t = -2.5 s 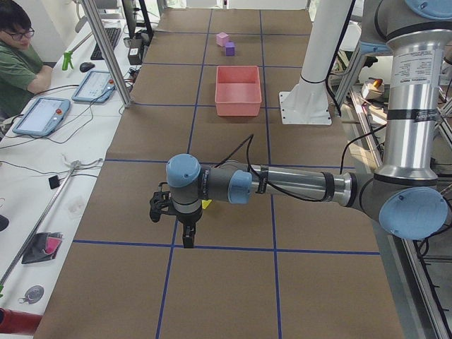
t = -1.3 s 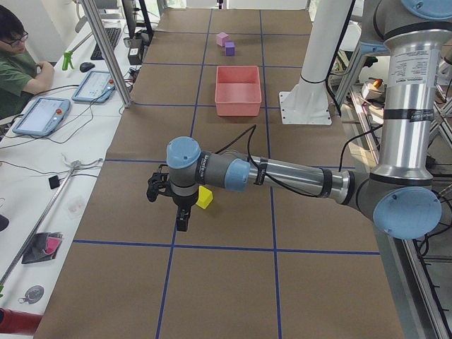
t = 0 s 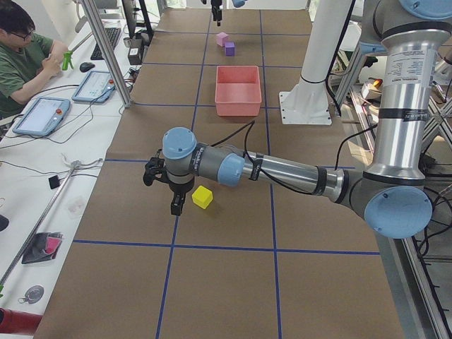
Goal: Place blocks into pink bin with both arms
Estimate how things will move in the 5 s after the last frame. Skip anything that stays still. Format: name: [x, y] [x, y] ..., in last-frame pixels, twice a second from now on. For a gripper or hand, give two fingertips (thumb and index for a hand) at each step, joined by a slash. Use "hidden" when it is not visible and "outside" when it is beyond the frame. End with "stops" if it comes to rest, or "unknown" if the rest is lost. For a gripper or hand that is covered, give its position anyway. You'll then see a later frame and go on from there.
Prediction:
pink block: [222, 40] [222, 40] [222, 40] [222, 40] [222, 40] [222, 38] [218, 29] [214, 19] [213, 16] [214, 17] [215, 19]
robot's left gripper: [179, 212]/[186, 189] [179, 212]/[186, 189] [179, 212]/[186, 189] [179, 211]/[186, 189] [179, 211]/[186, 188] [179, 211]/[186, 188] [179, 207]/[186, 185] [191, 191]/[195, 170] [208, 169]/[204, 150] [219, 166]/[213, 150] [224, 172]/[218, 157]
robot's right gripper: [218, 26]/[215, 21] [221, 35]/[215, 31] [223, 37]/[216, 33] [224, 38]/[217, 33] [225, 39]/[218, 35] [224, 40]/[219, 37] [218, 29]/[214, 27] [213, 17]/[211, 15] [210, 14]/[209, 12] [211, 16]/[212, 13] [214, 18]/[215, 16]

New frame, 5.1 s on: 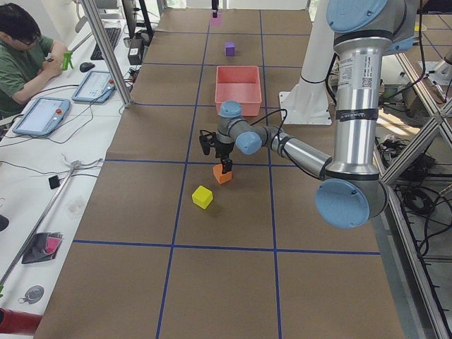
pink block: [215, 19] [219, 23] [224, 33] [230, 43] [235, 52] [237, 60] [233, 77] [229, 93] [227, 102] stops
orange block: [222, 173] [222, 173] [222, 173] [222, 173] [223, 172] [223, 166] [220, 147] [217, 128] [219, 101] [226, 81] [234, 78]
human hand on the right: [44, 65]/[39, 73] [37, 62]/[33, 67] [35, 59]/[31, 64] [33, 56]/[29, 61] stops
robot's left gripper: [223, 173]/[218, 159] [222, 176]/[217, 161] [223, 178]/[218, 163] [224, 179]/[219, 164] [223, 177]/[219, 167] [225, 172]/[221, 163] [224, 168]/[220, 158] [220, 147]/[216, 138] [220, 98]/[215, 89] [237, 72]/[231, 64] [245, 73]/[240, 66]
robot's right gripper: [215, 19]/[215, 17] [218, 23]/[219, 21] [221, 30]/[222, 28] [229, 43]/[229, 40] [235, 52]/[234, 49] [236, 58]/[236, 54] [236, 64]/[237, 58] [232, 61]/[234, 55] [221, 48]/[221, 41] [218, 37]/[217, 29] [219, 35]/[218, 27]

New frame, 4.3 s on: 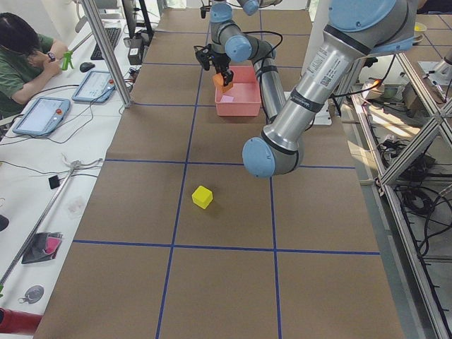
purple block: hidden hidden hidden [230, 49] [230, 49] [230, 49] [230, 49] [230, 49] [228, 46] [219, 35] [213, 31]
orange block: [222, 82] [231, 79] [239, 76] [244, 74] [244, 74] [244, 75] [244, 78] [244, 83] [244, 89] stops
robot's left gripper: [231, 78]/[224, 70] [242, 71]/[237, 64] [246, 76]/[241, 69] [246, 77]/[241, 70] [246, 76]/[241, 69] [246, 77]/[241, 71] [246, 77]/[241, 71] [247, 77]/[240, 68] [245, 76]/[238, 65] [240, 82]/[234, 70] [224, 111]/[225, 98]
robot's right gripper: [218, 42]/[218, 34] [219, 34]/[218, 25] [219, 38]/[218, 31] [223, 42]/[222, 36] [227, 47]/[226, 40] [229, 48]/[227, 41] [229, 49]/[228, 42] [230, 50]/[228, 43] [228, 49]/[227, 44] [221, 36]/[220, 32] [212, 27]/[212, 24]

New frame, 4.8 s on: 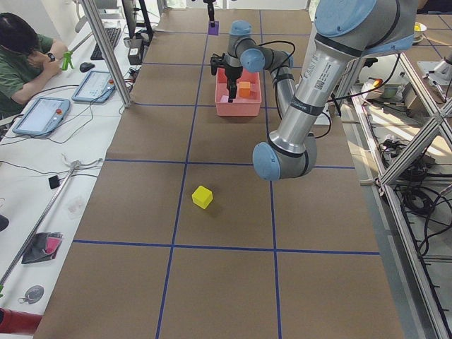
purple block: [213, 28] [214, 36] [219, 49] [225, 65] [230, 71] [234, 77] [237, 83] [237, 87] [237, 92] [237, 95] [237, 95]
human hand on the right: [32, 54]/[28, 59] [32, 54]/[28, 59] [32, 54]/[28, 59] [32, 54]/[28, 59] [32, 55]/[28, 60] [32, 55]/[28, 60] [33, 55]/[28, 60] [35, 59]/[30, 64] [37, 62]/[33, 67] stops
robot's left gripper: [231, 101]/[229, 89] [214, 127]/[219, 114] [201, 151]/[211, 138] [192, 173]/[204, 160] [188, 188]/[199, 173] [188, 195]/[199, 179] [189, 198]/[200, 182] [189, 199]/[200, 183] stops
robot's right gripper: [213, 28]/[213, 25] [213, 32]/[212, 29] [218, 51]/[217, 47] [226, 67]/[225, 63] [232, 77]/[230, 72] [235, 82]/[233, 77] [238, 83]/[236, 78] [238, 84]/[236, 79] [239, 84]/[236, 76] stops

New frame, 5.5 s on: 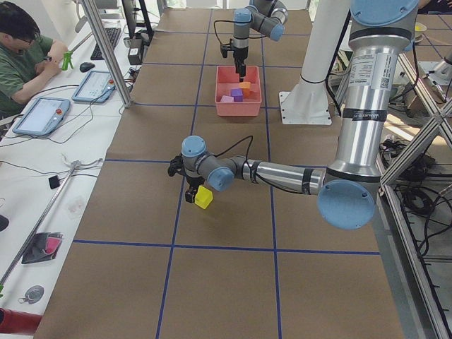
yellow block: [202, 197] [202, 197] [205, 187] [209, 176] [215, 159] [225, 124] [236, 88] [242, 79] [246, 88] [249, 96] [249, 97]
human hand on the left: [52, 61]/[59, 67] [52, 61]/[59, 67] [45, 60]/[49, 64] [38, 59]/[38, 61] [32, 63]/[29, 64] [28, 81]/[26, 84] [24, 100]/[24, 104] [24, 105]/[25, 110] [29, 100]/[29, 105] [33, 95]/[33, 99] [31, 96]/[32, 100]
human hand on the right: [39, 64]/[35, 70] [38, 64]/[35, 70] [40, 66]/[39, 72] [43, 68]/[44, 73] [45, 70]/[48, 75] [45, 69]/[48, 74] [46, 69]/[49, 73] outside outside outside outside
robot's left gripper: [192, 201]/[201, 185] [195, 201]/[204, 185] [198, 204]/[206, 188] [206, 193]/[212, 183] [207, 148]/[211, 137] [222, 95]/[222, 86] [240, 76]/[238, 69] [242, 86]/[241, 79] [243, 86]/[241, 75] [234, 87]/[236, 76] [198, 124]/[205, 113]
robot's right gripper: [240, 83]/[237, 74] [240, 83]/[237, 74] [240, 83]/[237, 74] [237, 78]/[234, 70] [223, 59]/[221, 51] [217, 40]/[213, 33] [219, 26]/[216, 19] [222, 20]/[219, 14] [222, 16]/[220, 10] [218, 11]/[218, 5] [221, 10]/[221, 3]

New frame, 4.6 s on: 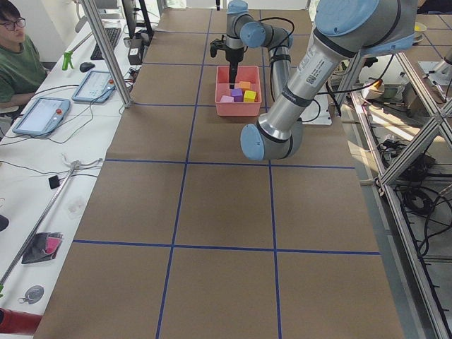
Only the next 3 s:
robot's left gripper: [232, 89]/[234, 78] [193, 129]/[202, 118] [157, 195]/[174, 177] [163, 249]/[177, 225] [177, 252]/[185, 226] [180, 248]/[188, 223] [180, 248]/[188, 223]
robot's right gripper: [218, 10]/[218, 4] [221, 10]/[221, 3] [223, 8]/[224, 1] [224, 5]/outside [227, 6]/outside [228, 5]/outside [229, 3]/outside

